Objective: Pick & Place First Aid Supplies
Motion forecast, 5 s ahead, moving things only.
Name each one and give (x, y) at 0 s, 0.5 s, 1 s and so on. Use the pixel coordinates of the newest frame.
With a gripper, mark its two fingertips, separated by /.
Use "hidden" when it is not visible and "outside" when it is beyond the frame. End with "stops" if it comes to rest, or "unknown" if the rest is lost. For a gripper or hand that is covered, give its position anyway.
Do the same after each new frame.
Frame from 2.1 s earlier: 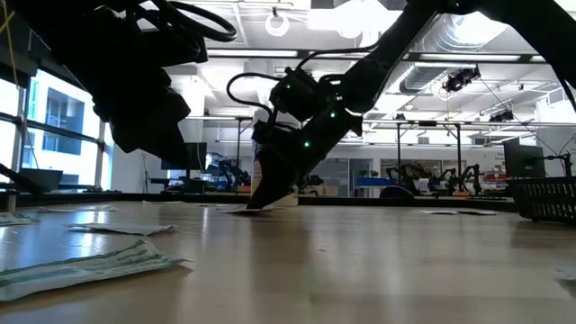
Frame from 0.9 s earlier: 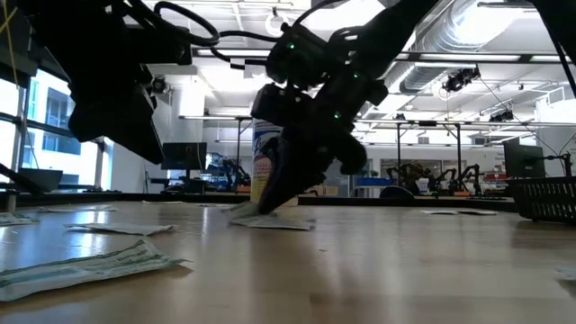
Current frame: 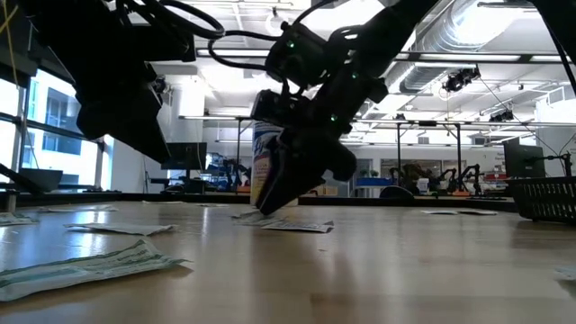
white wipe packet: (249, 214) (252, 213) (257, 212) (257, 212) (257, 212) (257, 207) (240, 187) (223, 167) (222, 163) (225, 166) hidden
robot's left gripper: (166, 152)/(168, 160) (169, 153)/(171, 161) (169, 152)/(172, 160) (170, 152)/(172, 160) (171, 151)/(174, 159) (174, 151)/(177, 159) (179, 146)/(182, 154) (214, 140)/(213, 149) (210, 147)/(206, 158) (216, 147)/(213, 157) (219, 163)/(218, 167)
robot's right gripper: (263, 211)/(259, 206) (266, 210)/(265, 208) (268, 210)/(266, 206) (266, 207)/(265, 204) (271, 210)/(270, 208) (272, 215)/(272, 214) (263, 189)/(263, 189) (238, 154)/(238, 154) (228, 144)/(228, 144) (227, 143)/(227, 143) (225, 140)/(225, 140)

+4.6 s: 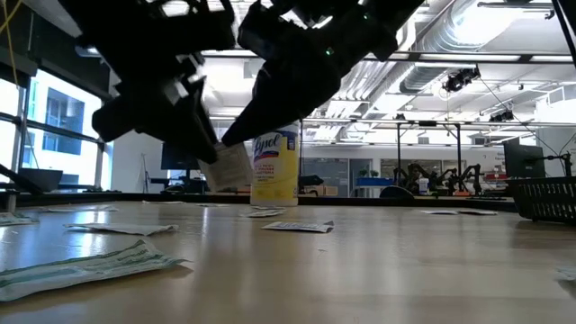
small white sachet: (265, 213) (265, 213) (265, 213) (265, 213) (265, 213) (265, 213) (265, 213) (265, 213) (267, 213) (265, 212) (277, 193)
robot's left gripper: (218, 151)/(216, 161) (218, 166)/(218, 166) (132, 139)/(132, 139) outside outside outside outside outside (30, 120)/(25, 121) (120, 145)/(118, 147) (166, 127)/(166, 129)
robot's right gripper: (225, 140)/(225, 140) (225, 140)/(225, 140) (245, 121)/(246, 124) (257, 137)/(259, 139) (256, 137)/(258, 138) (269, 149)/(270, 148) (263, 173)/(264, 171) (253, 202)/(255, 198) (256, 219)/(260, 217) (265, 222)/(266, 221) (270, 198)/(270, 198)

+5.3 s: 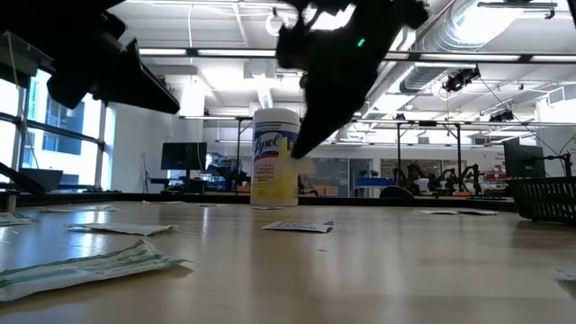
small white sachet: (297, 165) (485, 158) (566, 159) hidden hidden hidden hidden hidden hidden hidden hidden
white packet with dark label: (477, 212) (477, 212) (477, 212) (477, 212) (477, 212) (477, 212) (477, 212) (460, 213) (446, 214) (435, 214) (423, 215)
square packet with printed text: (439, 212) (439, 212) (439, 212) (439, 212) (439, 212) (439, 212) (439, 212) (426, 212) (411, 213) (398, 214) (384, 215)
robot's left gripper: (178, 105)/(179, 108) (196, 108)/(198, 110) (202, 141)/(204, 144) (208, 145)/(210, 148) (210, 145)/(211, 149) (214, 149)/(215, 153) stops
robot's right gripper: (297, 158)/(297, 158) (498, 148)/(498, 148) (572, 152)/(572, 152) outside (491, 141)/(497, 139) (445, 182)/(452, 181) (467, 212)/(474, 209) (449, 217)/(456, 216) (416, 217)/(423, 217) (407, 199)/(411, 199) (417, 215)/(419, 214)

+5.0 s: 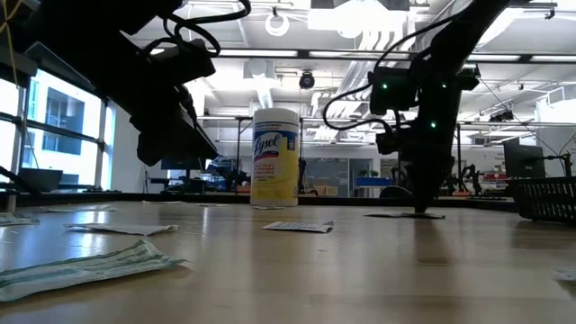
white packet with dark label: (423, 215) (417, 215) (411, 215) (367, 167) (323, 123) (287, 100) (251, 86) (214, 72) hidden hidden hidden
square packet with printed text: (384, 215) (380, 215) (376, 214) (356, 210) (349, 213) stops
robot's left gripper: (215, 151)/(216, 155) (215, 151)/(216, 155) (214, 156)/(214, 159) (245, 166)/(247, 167) (282, 141)/(290, 137) (298, 124)/(310, 118) (302, 120)/(303, 120) (216, 86)/(216, 86) outside outside outside
robot's right gripper: (417, 215)/(419, 214) (412, 216)/(412, 215) (407, 210)/(407, 210) (370, 151)/(370, 151) (336, 106)/(336, 106) (321, 105)/(321, 105) (318, 106)/(319, 106) (313, 77)/(319, 78) (306, 72)/(310, 75) (304, 63)/(304, 68) (304, 63)/(304, 68)

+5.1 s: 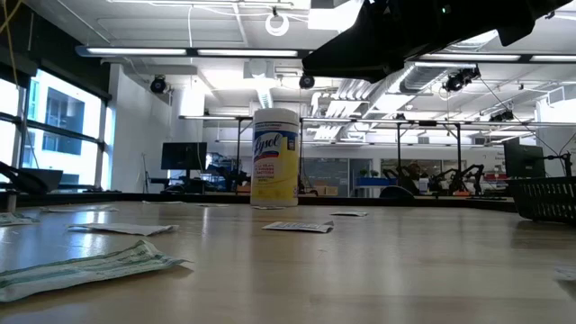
square packet with printed text: (349, 213) (349, 213) (349, 213) (349, 213) (349, 213) (349, 213) (349, 213) (348, 214) (333, 198) (310, 170) (292, 110)
robot's left gripper: outside outside outside (150, 85)/(148, 84) (191, 117)/(193, 116) (193, 120)/(194, 120) (189, 128)/(189, 127) (189, 128)/(189, 127) (189, 128)/(189, 127) (203, 113)/(200, 111) (236, 104)/(222, 105)
robot's right gripper: (304, 63)/(304, 69) (304, 63)/(304, 68) (304, 63)/(304, 69) (304, 63)/(304, 69) (301, 39)/(300, 50) (329, 158)/(334, 158) (343, 197)/(346, 193) (351, 216)/(353, 214) (362, 222)/(363, 221) (324, 174)/(324, 174) (305, 93)/(305, 93)

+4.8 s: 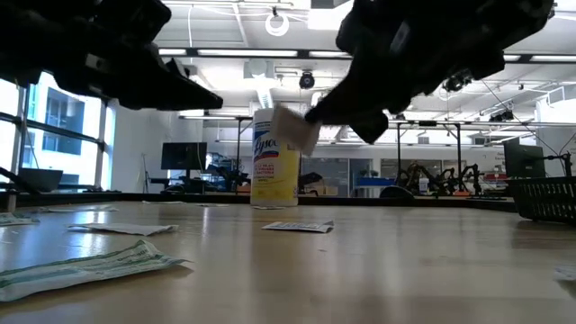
square packet with printed text: (295, 130) (289, 97) (287, 91) (284, 91) hidden hidden hidden hidden hidden hidden hidden
robot's left gripper: (221, 102)/(215, 101) (279, 95)/(267, 100) (287, 89)/(279, 91) (280, 96)/(280, 96) outside outside outside outside outside outside outside
robot's right gripper: (306, 118)/(306, 118) (309, 82)/(309, 82) (305, 75)/(305, 75) (294, 45)/(291, 52) (294, 11)/(285, 32) (286, 30)/(281, 48) (295, 10)/(287, 33) (312, 47)/(303, 62) (325, 152)/(315, 157) (314, 193)/(318, 195) (326, 219)/(328, 219)

